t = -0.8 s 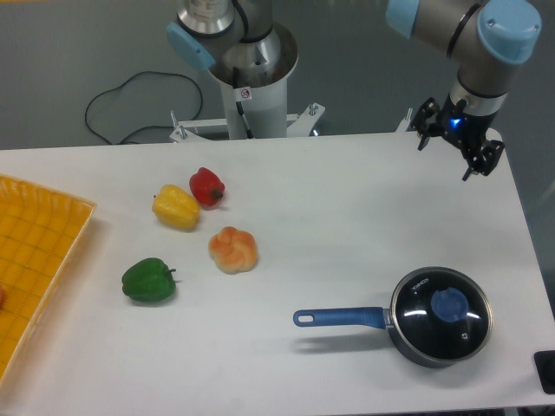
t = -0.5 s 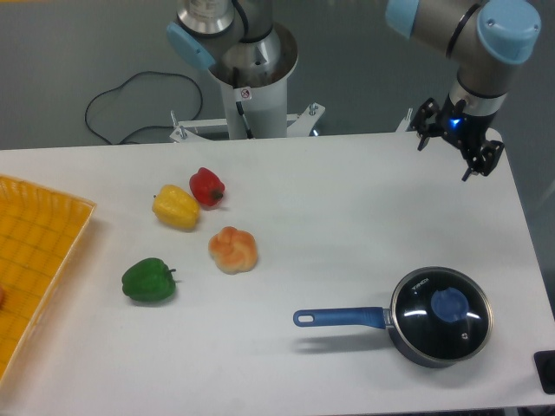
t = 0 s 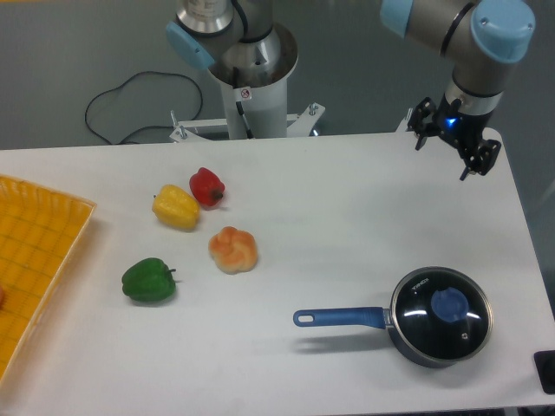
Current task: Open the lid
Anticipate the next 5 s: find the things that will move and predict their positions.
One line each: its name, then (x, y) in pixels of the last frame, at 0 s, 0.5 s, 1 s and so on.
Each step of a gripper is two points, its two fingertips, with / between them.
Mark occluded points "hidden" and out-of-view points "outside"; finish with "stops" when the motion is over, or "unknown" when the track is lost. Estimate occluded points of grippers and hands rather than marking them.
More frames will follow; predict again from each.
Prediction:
gripper: (458, 177)/(418, 149) (463, 204)/(420, 175) (466, 233)/(417, 208) (484, 229)/(428, 217) (469, 248)/(415, 240) (480, 264)/(426, 255) (484, 271)/(429, 261) (478, 287)/(425, 278) (481, 301)/(427, 292) (480, 304)/(426, 294) (477, 307)/(424, 297)

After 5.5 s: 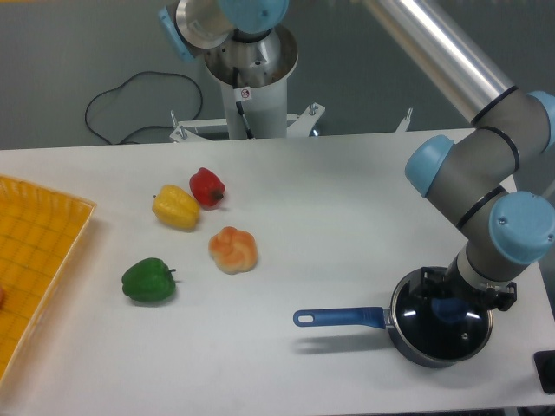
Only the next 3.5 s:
glass lid with blue knob: (441, 314) (440, 314) (439, 312) (438, 308) (436, 303) (437, 293) (423, 272) (411, 254)
gripper: (477, 309)/(424, 299) (468, 308)/(427, 300) (464, 308)/(428, 301) (461, 305)/(428, 297) (458, 296)/(426, 288) (460, 286)/(427, 278) (443, 260)/(411, 250) (427, 244)/(396, 233)

